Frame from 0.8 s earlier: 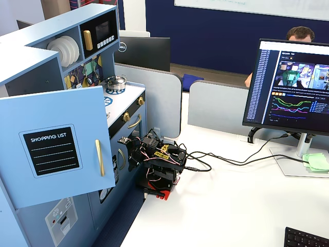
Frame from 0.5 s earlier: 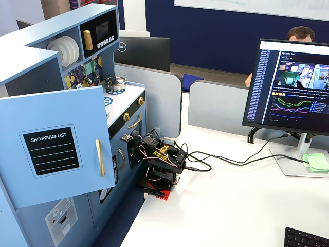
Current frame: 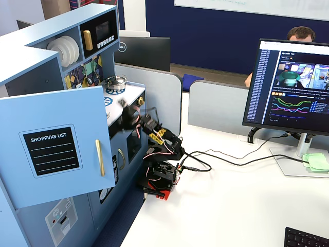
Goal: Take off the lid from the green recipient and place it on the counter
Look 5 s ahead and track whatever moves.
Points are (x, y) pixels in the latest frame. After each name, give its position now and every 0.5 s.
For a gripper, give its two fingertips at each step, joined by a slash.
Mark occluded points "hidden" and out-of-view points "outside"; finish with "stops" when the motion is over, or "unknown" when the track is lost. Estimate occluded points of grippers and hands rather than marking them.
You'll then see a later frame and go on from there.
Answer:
green lid: hidden hidden hidden hidden hidden hidden (93, 84) (107, 86) (107, 98) (109, 103) (109, 104)
black robot gripper: (105, 140)/(107, 137) (97, 117)/(99, 113) (91, 109)/(95, 103) (90, 112)/(95, 106) (91, 112)/(95, 107) (91, 102)/(94, 99) (100, 88)/(102, 85) (112, 89)/(115, 87) (113, 99)/(116, 97) (113, 105)/(116, 102) (111, 105)/(117, 102)

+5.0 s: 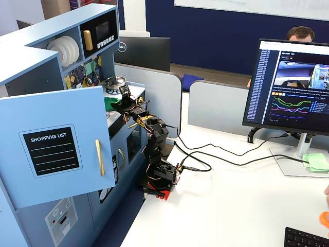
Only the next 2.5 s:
black robot gripper: (111, 105)/(117, 102) (119, 115)/(123, 112) (122, 140)/(125, 137) (127, 164)/(129, 161) (129, 171)/(131, 169) (129, 171)/(131, 169)

